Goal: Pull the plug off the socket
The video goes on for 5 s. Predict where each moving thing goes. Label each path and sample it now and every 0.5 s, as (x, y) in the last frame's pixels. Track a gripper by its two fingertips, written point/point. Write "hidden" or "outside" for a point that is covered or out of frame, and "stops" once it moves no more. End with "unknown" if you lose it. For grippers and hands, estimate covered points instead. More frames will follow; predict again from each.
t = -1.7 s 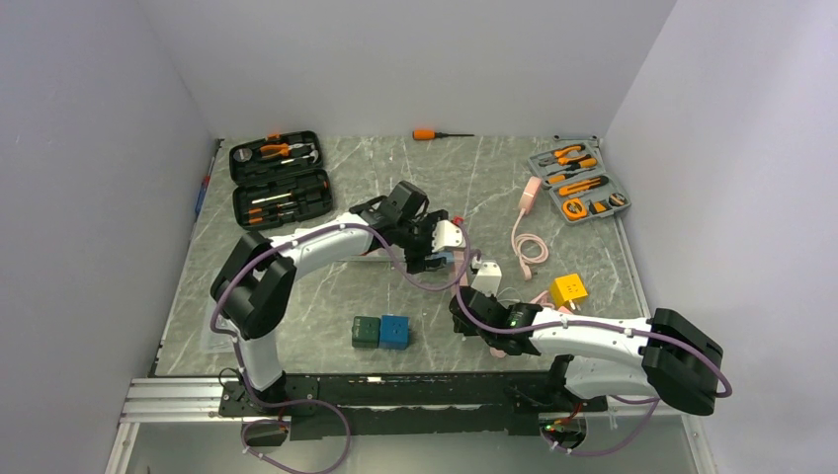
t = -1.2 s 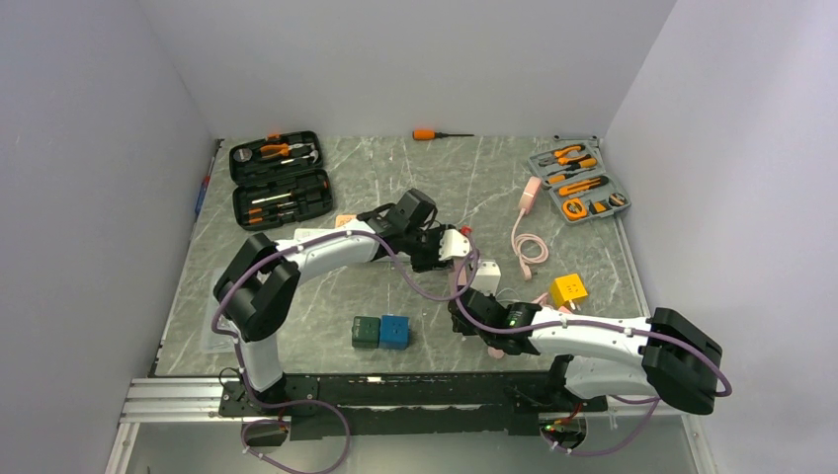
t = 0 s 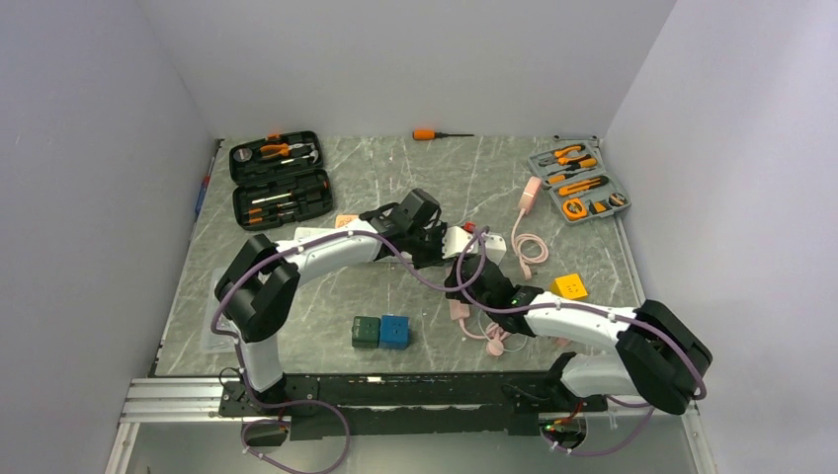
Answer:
robot's left gripper: (444, 257)/(443, 265) (442, 257)/(442, 265) (442, 258)/(442, 267) (421, 255)/(421, 263) (419, 261)/(418, 269) (426, 278)/(423, 312) (415, 199)/(416, 235) (436, 216)/(436, 247) (451, 232)/(442, 261) (453, 242)/(447, 259) (453, 251)/(446, 273)
robot's right gripper: (446, 281)/(465, 283) (444, 281)/(453, 282) (447, 283)/(456, 284) (454, 284)/(463, 286) (457, 283)/(466, 285) (464, 287)/(473, 288) (463, 284)/(473, 284) (458, 282)/(468, 280) stops

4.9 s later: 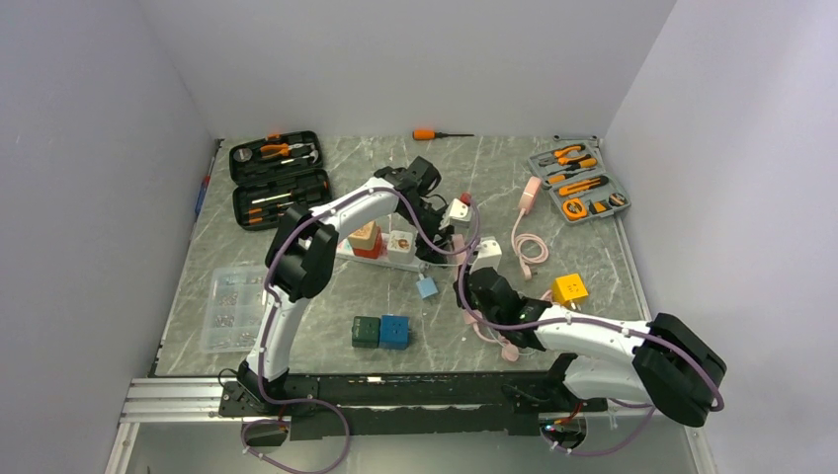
pink power strip: (465, 278) (462, 272) (451, 264) (444, 259) (444, 259) (443, 259) (442, 257) (444, 256) (453, 253) (475, 241) (483, 233)
white power strip: (367, 247) (364, 250) (358, 246) (352, 243) (348, 242) (347, 242) (344, 241) (343, 241) (338, 240) stops
red cube adapter: (368, 245) (363, 245) (355, 241) (349, 238) (347, 237) (346, 237) (343, 236) (341, 235) (334, 237) (330, 256) (335, 254)
tan cube adapter: (363, 233) (356, 233) (347, 231) (340, 229) (337, 228) (336, 228) (333, 227) (330, 227) (320, 235) (329, 283) (336, 281)
white cube adapter: (401, 244) (396, 245) (386, 238) (379, 233) (377, 232) (375, 232) (372, 230) (370, 230) (362, 235) (364, 257) (370, 255)
robot's left gripper: (454, 246)/(448, 268) (445, 258)/(443, 265) (436, 254)/(434, 260) (432, 237)/(431, 244) (429, 239)/(429, 246) (430, 238)/(429, 244) (428, 235)/(428, 241) (429, 233)/(428, 239) (419, 239)/(417, 244) (417, 236)/(416, 241) (430, 226)/(430, 231)
robot's right gripper: (455, 283)/(465, 281) (453, 277)/(462, 276) (433, 284)/(460, 278) (430, 281)/(451, 273) (446, 240)/(466, 238) (433, 251)/(450, 248) (429, 247)/(436, 247) (433, 246)/(439, 246) (453, 247)/(460, 249) (467, 235)/(475, 237) (493, 206)/(504, 209)

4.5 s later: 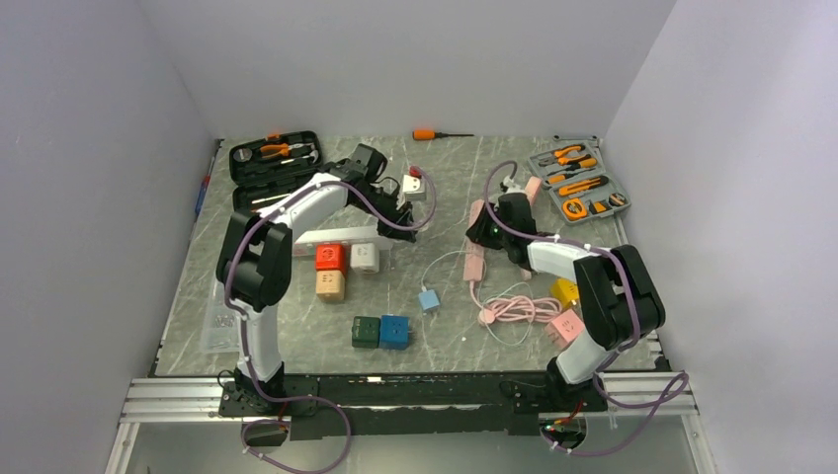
pink power strip: (475, 241) (483, 233) (491, 225) (496, 220) stops
tan cube adapter: (330, 284) (336, 281) (342, 277) stops
white cube adapter: (364, 258) (370, 255) (376, 251) stops
dark green cube adapter: (365, 331) (365, 331) (365, 331) (365, 331) (365, 331) (365, 331) (365, 331) (366, 323) (379, 302) (398, 280) (382, 278)
blue cube adapter: (394, 331) (394, 331) (394, 331) (394, 331) (394, 331) (394, 331) hidden hidden (401, 314) (418, 296) (401, 292)
robot's left gripper: (417, 235)/(417, 240) (430, 225)/(430, 231) (413, 216)/(422, 240) (355, 210)/(368, 239) (292, 229)/(316, 258) (286, 238)/(312, 264) (284, 235)/(313, 261) (295, 236)/(321, 263) (329, 243)/(343, 281) (350, 243)/(348, 287) (383, 262)/(371, 294)
robot's right gripper: (469, 233)/(477, 235) (492, 205)/(505, 208) (483, 189)/(516, 197) (428, 228)/(467, 221) (390, 331)/(415, 300) (384, 350)/(401, 314) (384, 357)/(395, 324) (384, 350)/(394, 328) (398, 329)/(411, 306) (412, 308)/(427, 289) (397, 308)/(411, 290)

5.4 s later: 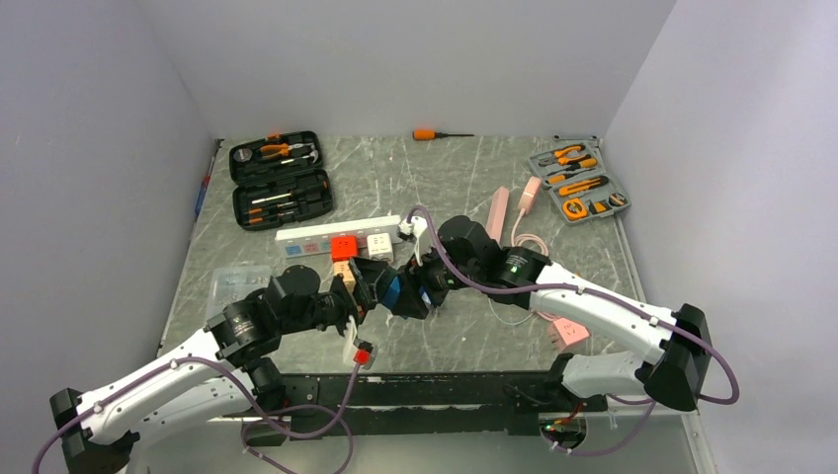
dark green cube adapter: (378, 280) (375, 283) (377, 284) (383, 287) (384, 285) (372, 273) (351, 272) hidden hidden hidden hidden
blue cube adapter: (398, 293) (395, 293) (398, 295) (404, 298) (406, 296) (419, 301) (449, 312) (465, 304) (470, 287) (473, 276) hidden
robot's left gripper: (388, 265)/(375, 295) (390, 272)/(380, 291) (391, 273)/(381, 291) (400, 278)/(390, 294) (399, 275)/(390, 290) (370, 257)/(360, 273) (345, 264)/(333, 282) (390, 289)/(375, 306) (437, 294)/(421, 315) (440, 303)/(426, 326) (457, 312)/(443, 333)
robot's right gripper: (393, 310)/(406, 291) (387, 309)/(399, 291) (391, 311)/(402, 293) (401, 317)/(413, 299) (404, 315)/(416, 297) (426, 331)/(439, 314) (449, 340)/(467, 327) (459, 312)/(483, 310) (458, 279)/(485, 285) (461, 219)/(497, 231) (491, 204)/(527, 219)

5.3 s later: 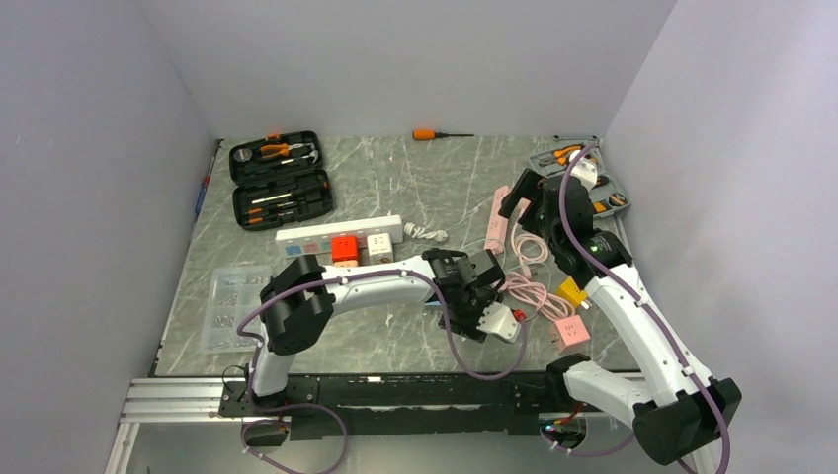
white power strip: (339, 237) (339, 237) (339, 237) (339, 237) (339, 237) (340, 237) (340, 239) (340, 246) (339, 250) (339, 255) (338, 261)
red cube adapter: (344, 249) (344, 249) (344, 249) (344, 249) (344, 249) (344, 249) (347, 250) (350, 255) (351, 260) (352, 265) (353, 272)
tan cube adapter: (346, 275) (346, 275) (346, 275) (346, 275) (346, 275) (346, 275) (352, 276) (362, 279) (365, 283) (367, 288) (369, 295)
robot's left gripper: (471, 311)/(460, 332) (473, 320)/(463, 341) (478, 309)/(463, 343) (398, 210)/(403, 250) (306, 201)/(326, 229) (306, 208)/(318, 237) (305, 233)/(312, 249) (308, 262)/(315, 273) (317, 258)/(325, 271) (319, 263)/(323, 271) (318, 269)/(323, 276)
robot's right gripper: (505, 200)/(541, 217) (506, 203)/(542, 220) (506, 204)/(542, 220) (481, 208)/(519, 219) (423, 234)/(464, 233) (417, 250)/(457, 248) (423, 263)/(462, 261) (424, 267)/(463, 263) (401, 258)/(438, 250) (379, 270)/(412, 257) (346, 280)/(376, 260)

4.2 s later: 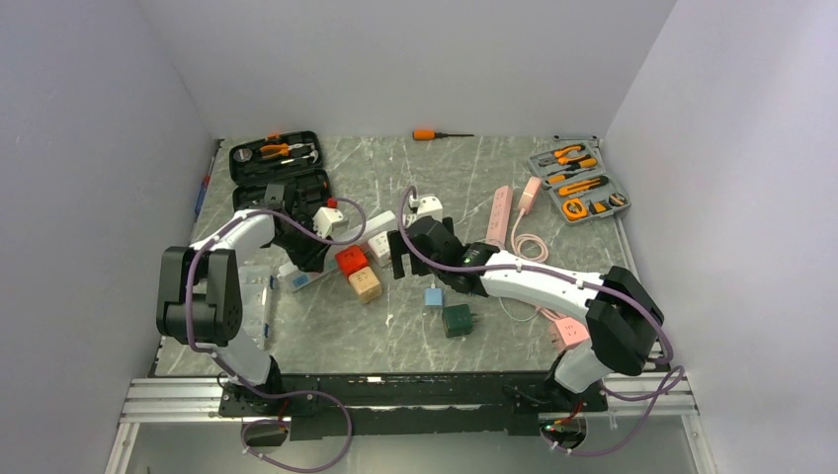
red cube adapter: (351, 261) (352, 267) (353, 274) (354, 277) hidden hidden hidden hidden hidden (389, 314) (389, 314)
tan cube adapter: (365, 284) (368, 291) (370, 298) (371, 301) (372, 300) (375, 300) (386, 312) (401, 335) (407, 341) stops
robot's right gripper: (394, 261)/(430, 252) (364, 276)/(395, 258) (343, 283)/(372, 262) (337, 282)/(364, 263) (337, 284)/(359, 269) (340, 282)/(359, 270) (355, 303)/(374, 290) (363, 323)/(381, 307) (373, 324)/(398, 304) (385, 258)/(419, 242) (369, 267)/(399, 249)

